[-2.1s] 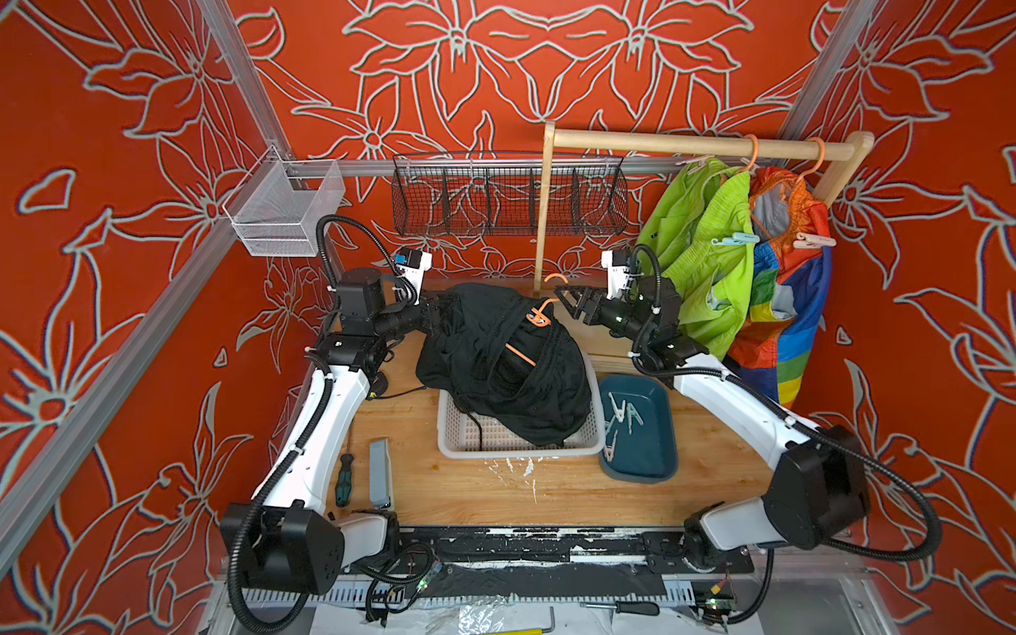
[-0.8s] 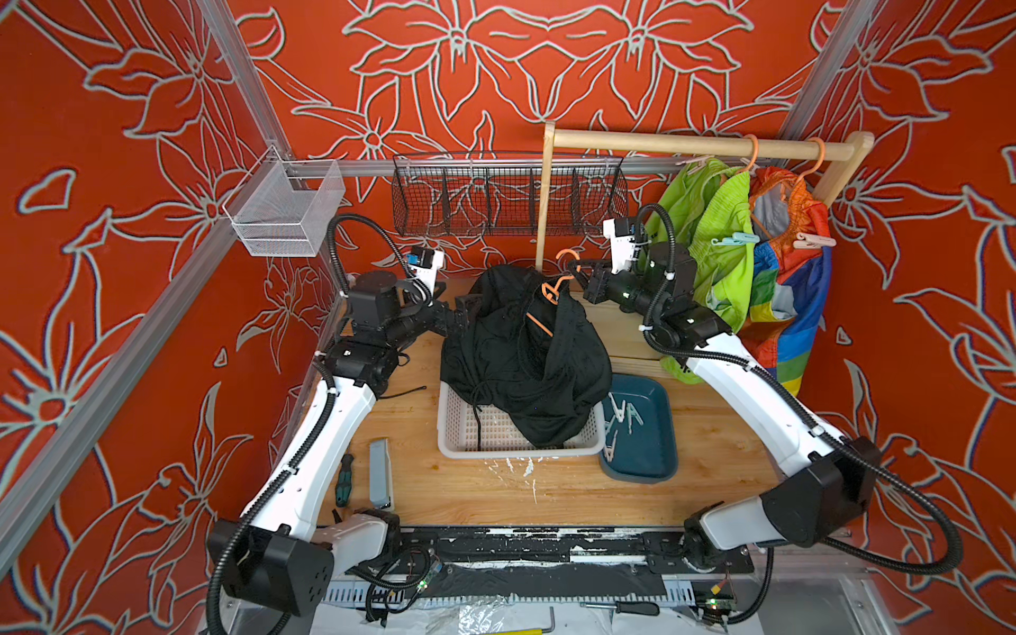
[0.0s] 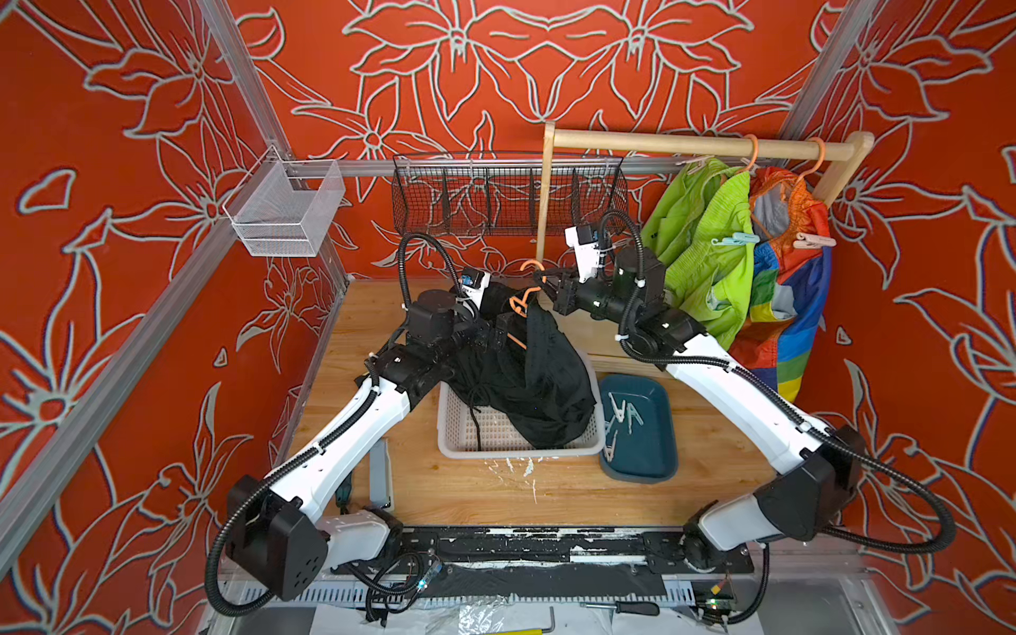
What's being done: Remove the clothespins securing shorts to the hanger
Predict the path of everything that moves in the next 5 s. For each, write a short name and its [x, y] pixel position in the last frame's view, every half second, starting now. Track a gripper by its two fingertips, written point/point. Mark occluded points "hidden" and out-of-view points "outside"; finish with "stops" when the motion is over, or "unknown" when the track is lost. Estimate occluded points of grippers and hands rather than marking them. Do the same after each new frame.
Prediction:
black shorts: [524, 367] [522, 369] [519, 372] [523, 371] [531, 367] [531, 364] [530, 374] [519, 396] stops
orange hanger: [519, 321] [520, 328] [520, 336] [533, 327] [539, 295] [510, 275] [509, 271] [516, 278] [526, 295] [541, 317] [547, 323]
robot's left gripper: [477, 299]/[513, 315] [488, 305]/[489, 305] [465, 296]/[466, 296] [450, 291]/[451, 291] [493, 307]/[494, 308] [521, 317]/[522, 317] [550, 358]/[551, 359] [508, 417]/[509, 417] [464, 367]/[505, 372] [419, 347]/[460, 344] [457, 370]/[496, 375]
robot's right gripper: [532, 273]/[534, 272] [528, 277]/[529, 277] [545, 311]/[546, 310] [590, 321]/[591, 320] [584, 262]/[585, 262] [564, 232]/[565, 232] [559, 240]/[561, 239] [556, 247]/[557, 247] [562, 255]/[563, 254] [571, 281]/[573, 281] [575, 288]/[576, 287]

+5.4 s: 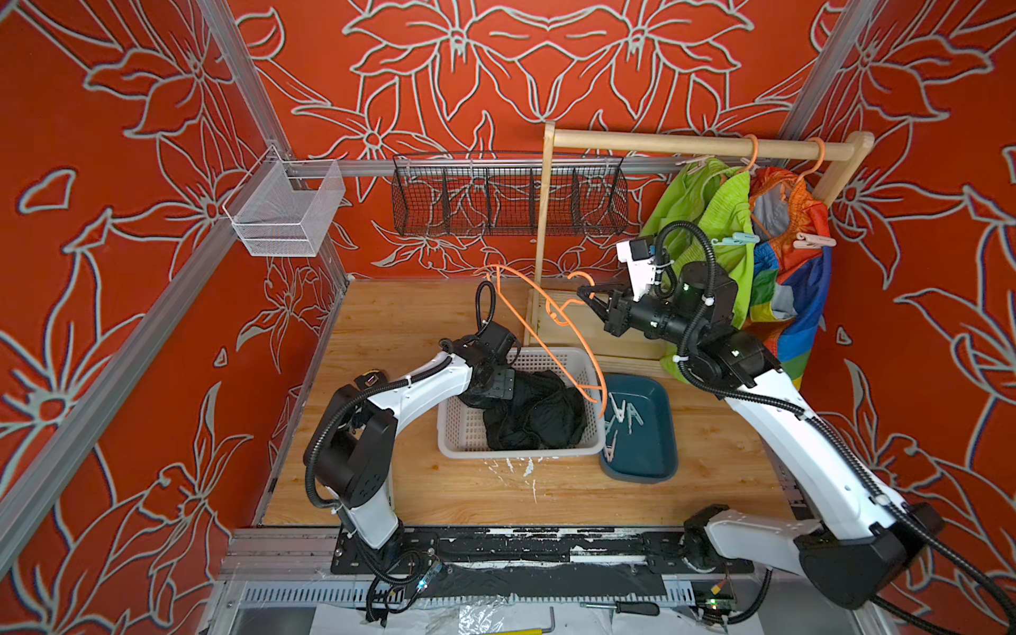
orange hanger: [551, 327] [555, 332] [553, 321] [549, 323] [549, 325] [552, 343] [555, 359] stops
robot's left gripper: [466, 384]/[503, 387] [496, 384]/[497, 384] [505, 382]/[506, 382] [509, 378]/[520, 378] [468, 363]/[510, 362] [476, 289]/[519, 308] [487, 304]/[521, 331] [492, 302]/[507, 313] [496, 307]/[496, 307] [481, 294]/[512, 318] [492, 305]/[509, 320]
robot's right gripper: [577, 290]/[578, 289] [578, 295]/[580, 294] [583, 290]/[584, 289] [580, 292]/[581, 291] [580, 292]/[582, 291] [570, 296]/[571, 295] [558, 305]/[559, 304] [555, 308]/[556, 307] [558, 307]/[559, 306] [560, 308]/[561, 307] [552, 315]/[553, 314]

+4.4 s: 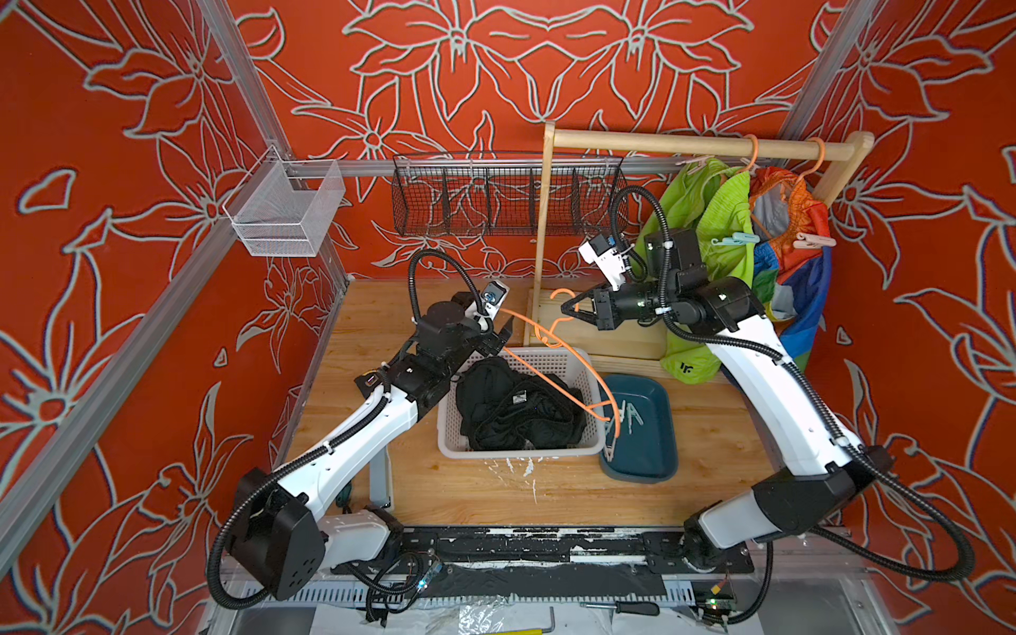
orange hanger: [559, 360] [556, 367] [571, 333] [565, 328] [566, 326] [577, 320] [620, 275] [625, 229] [609, 208] [592, 199] [582, 203]
robot's left gripper: [481, 294]/[512, 317] [488, 301]/[513, 323] [506, 326]/[507, 328] [497, 317]/[498, 319] [493, 318]/[495, 320] [477, 288]/[512, 315] [429, 274]/[472, 286] stops
robot's right gripper: [560, 307]/[561, 306] [553, 314]/[553, 314] [551, 306]/[554, 303] [583, 321]/[600, 305] [587, 325]/[589, 323] [602, 321]/[605, 320] [654, 290]/[658, 288] [662, 246]/[667, 244] [635, 227]/[640, 225] [618, 217]/[622, 216] [612, 215]/[616, 213]

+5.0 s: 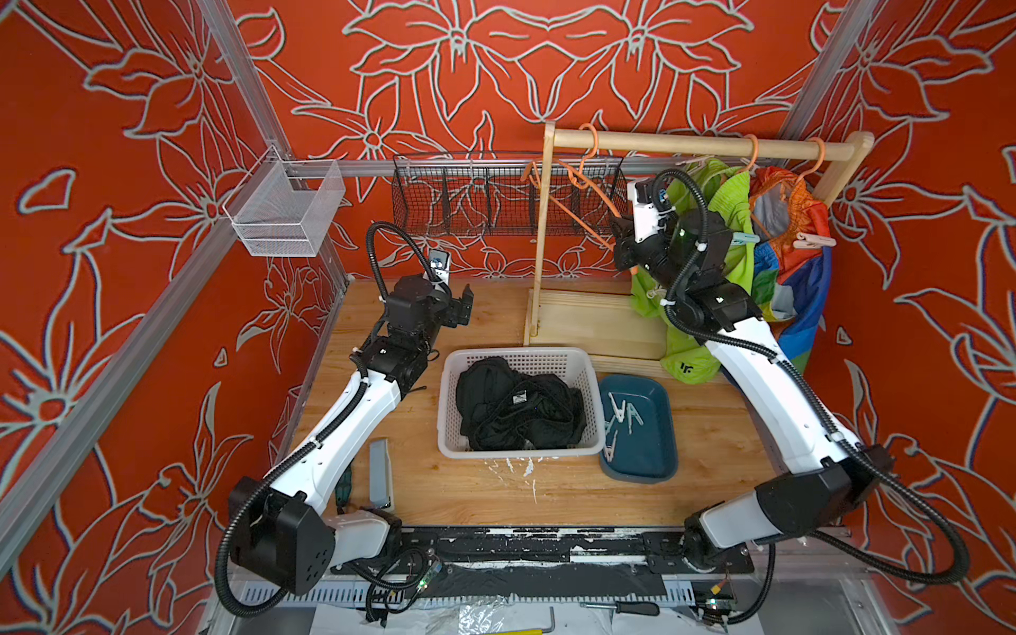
lime green shorts: [695, 262] [695, 262] [695, 262] [694, 262] [690, 262] [687, 264] [692, 265] [693, 264] [690, 262] [690, 272] [677, 294]
orange hanger: [722, 198] [722, 198] [722, 198] [722, 198] [721, 197] [721, 197] [722, 198] [720, 197] [715, 191] [711, 197] [692, 223]
light blue clothespin: [737, 240] [737, 240] [737, 240] [729, 239] [714, 237] [707, 237] [722, 239] [718, 240] [717, 236] [724, 248] [725, 281]
pink clothespin: [695, 162] [695, 162] [695, 162] [698, 162] [704, 162] [708, 163] [699, 161] [702, 160] [693, 158] [678, 162] [651, 177]
robot's right gripper: [611, 216]/[615, 214] [605, 240]/[635, 228] [684, 245]/[727, 238] [718, 236]/[764, 238] [732, 226]/[769, 233] [725, 210]/[758, 217] [726, 192]/[750, 197] [729, 196]/[733, 197] [729, 180]/[733, 180] [721, 194]/[725, 194] [713, 240]/[717, 240]

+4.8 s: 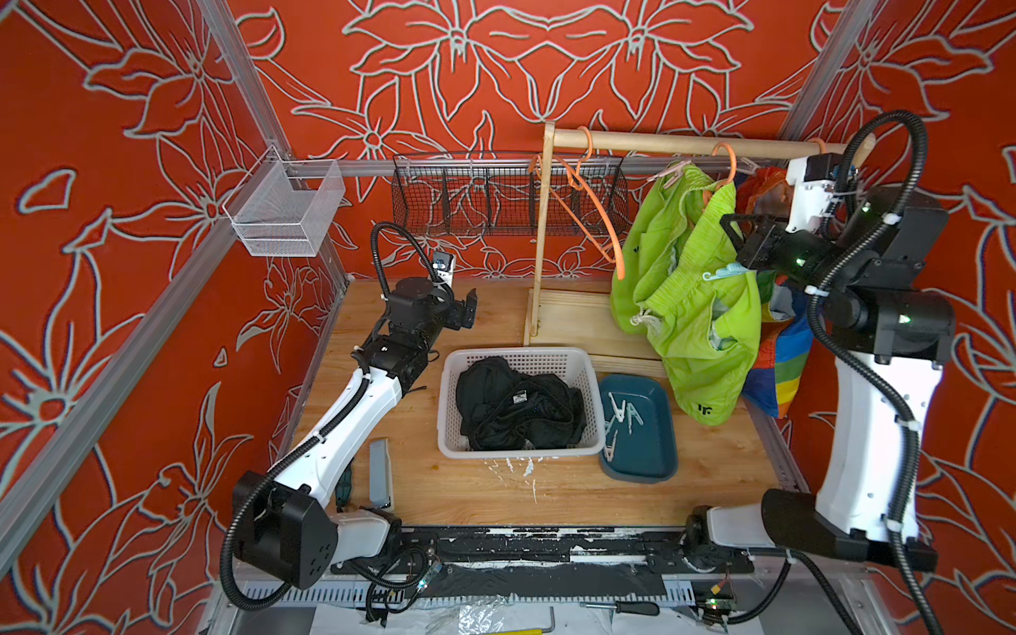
orange hanger: [583, 205] [569, 201] [553, 197] [530, 191] stops
lime green shorts: [689, 289] [659, 300] [620, 304] [554, 286] [537, 310] [528, 333] [521, 363] [522, 375] stops
orange hanger: [705, 216] [673, 234] [626, 244] [537, 235] [522, 269] [516, 296] [507, 331] stops
light blue clothespin: [727, 271] [721, 296] [694, 308] [604, 281] [591, 310] [585, 334] [567, 362] [560, 371] [557, 366] [554, 360] [552, 359]
pink clothespin: [670, 171] [622, 185] [563, 194] [472, 199] [460, 242] [458, 271] [456, 314] hidden hidden hidden hidden
wooden clothes rack: [683, 238] [683, 238] [679, 238] [662, 239] stops
rainbow shorts: [772, 291] [767, 290] [759, 288] [734, 283] [720, 284] [731, 282] stops
robot's left gripper: [431, 279]/[472, 290] [430, 279]/[471, 290] [427, 278]/[469, 290] [411, 274]/[454, 283] [398, 274]/[443, 280] [374, 275]/[421, 275] [354, 272]/[404, 269] [457, 275]/[495, 301] [482, 298]/[513, 325] [493, 302]/[508, 315] [498, 305]/[512, 316]
robot's right gripper: [719, 219]/[723, 219] [701, 270]/[704, 270] [655, 259]/[656, 257] [556, 231]/[557, 230] [552, 266]/[553, 265] [548, 285]/[548, 284] [529, 334]/[530, 334] [523, 341]/[524, 340] [521, 333]/[522, 332] stops

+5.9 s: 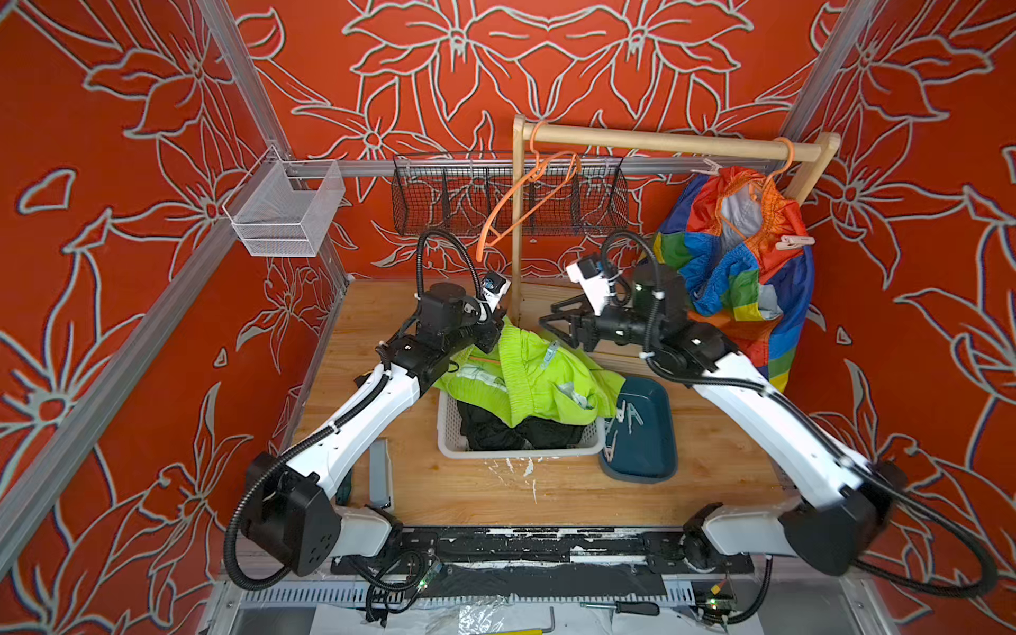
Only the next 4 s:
robot's right gripper: [539, 319]/[548, 307] [575, 371]/[594, 343] [548, 379]/[563, 348] [538, 371]/[552, 341] [537, 362]/[548, 340] [538, 351]/[546, 338] [542, 343]/[546, 336] [545, 338]/[548, 333] [548, 327]/[551, 323]

